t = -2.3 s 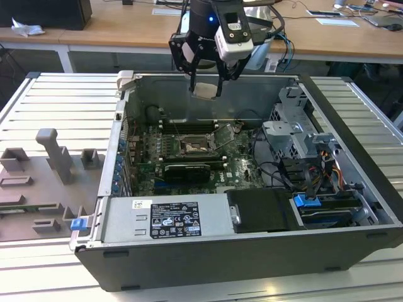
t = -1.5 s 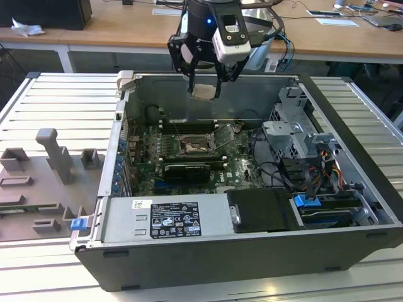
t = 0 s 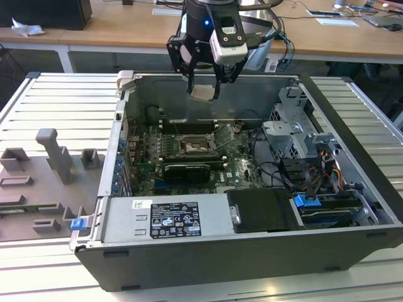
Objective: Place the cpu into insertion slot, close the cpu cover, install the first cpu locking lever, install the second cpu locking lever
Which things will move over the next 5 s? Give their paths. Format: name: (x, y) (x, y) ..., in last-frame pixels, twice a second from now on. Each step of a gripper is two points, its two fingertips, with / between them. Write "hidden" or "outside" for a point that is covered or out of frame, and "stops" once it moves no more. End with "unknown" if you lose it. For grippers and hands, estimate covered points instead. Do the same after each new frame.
gripper: (215, 98)/(193, 94) (214, 98)/(192, 94) (214, 99)/(192, 94) (214, 100)/(192, 94) (214, 100)/(193, 95) (214, 101)/(193, 95) (214, 102)/(194, 95) (215, 102)/(195, 95) (215, 104)/(196, 95) (215, 106)/(197, 96) (215, 108)/(198, 98)

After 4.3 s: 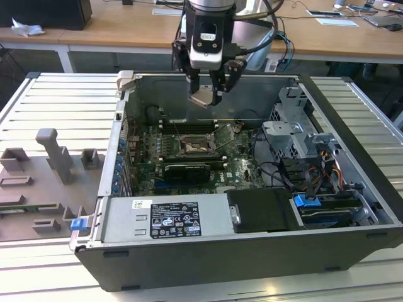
silver square CPU: (204, 97) (204, 99) (204, 102) (203, 106) (202, 109) (200, 113) (199, 116) (199, 120) (198, 123) (198, 127) (198, 128)
gripper: (215, 105)/(196, 96) (215, 107)/(198, 97) (214, 111)/(198, 101) (213, 115)/(197, 104) (212, 118)/(197, 108) (208, 124)/(193, 113) (207, 127)/(194, 115) (206, 131)/(194, 119) (205, 136)/(195, 124) stops

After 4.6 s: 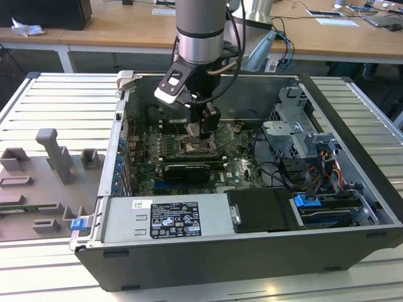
silver square CPU: (198, 128) (198, 128) (198, 129) (198, 129) (198, 130) (198, 131) (198, 132) (197, 134) (197, 136) (196, 137) (196, 139)
gripper: (204, 139)/(196, 126) (204, 139)/(197, 126) (204, 139)/(197, 126) (204, 139)/(197, 126) (203, 140)/(198, 127) (202, 142)/(198, 128) (202, 142)/(198, 129) (201, 145)/(197, 132) (200, 146)/(197, 133) stops

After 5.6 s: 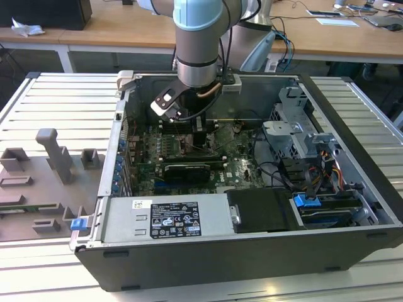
gripper: (198, 150)/(196, 137) (198, 152)/(197, 139) (198, 153)/(197, 140) (198, 153)/(196, 139) (198, 149)/(197, 137) (198, 146)/(197, 140) (198, 143)/(198, 142) stops

